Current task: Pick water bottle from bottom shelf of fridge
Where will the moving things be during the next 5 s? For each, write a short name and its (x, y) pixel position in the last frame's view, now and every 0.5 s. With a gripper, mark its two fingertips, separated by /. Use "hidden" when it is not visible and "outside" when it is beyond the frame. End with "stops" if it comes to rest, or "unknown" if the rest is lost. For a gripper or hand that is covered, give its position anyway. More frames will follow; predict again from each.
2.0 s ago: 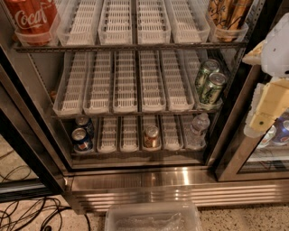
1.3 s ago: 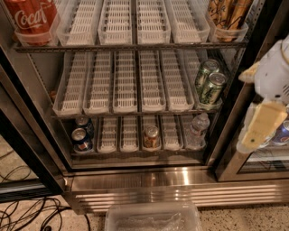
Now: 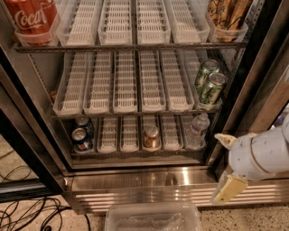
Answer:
robot gripper with yellow fingers: (214, 203)/(215, 136) (207, 209)/(210, 145) (203, 211)/(209, 148) (200, 206)/(211, 147) (193, 194)/(214, 146) (186, 183)/(213, 141) (184, 179)/(213, 139) (176, 172)/(211, 139) (167, 166)/(209, 139) (171, 158)/(216, 138) (176, 153)/(224, 138)

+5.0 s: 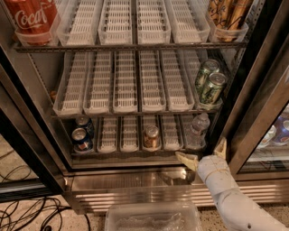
robot gripper with yellow fingers: (176, 153)/(224, 138) (177, 153)/(222, 139) (180, 151)/(215, 140) (184, 148)/(208, 141) (182, 147)/(207, 140) (182, 145)/(207, 137) (184, 143)/(205, 136) (182, 140)/(205, 134) (180, 138)/(206, 132) (181, 136)/(207, 130) (182, 134)/(208, 128)

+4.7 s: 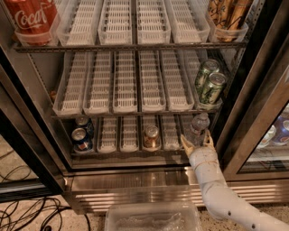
robot gripper with yellow fingers: (182, 135)/(207, 129) (183, 133)/(209, 128) (183, 131)/(209, 126) (184, 130)/(209, 125) (185, 129)/(208, 125) stops

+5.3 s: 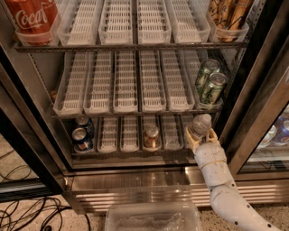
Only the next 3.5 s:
clear plastic water bottle: (198, 131) (192, 138) (197, 143) (202, 144) (198, 146) (194, 149) (188, 153) (178, 153)
robot gripper with yellow fingers: (186, 128)/(210, 127) (181, 138)/(201, 133) (186, 145)/(205, 136) (191, 148)/(209, 137) (187, 150)/(205, 139) (182, 153)/(200, 141) (177, 157)/(195, 144) (167, 157)/(185, 143)

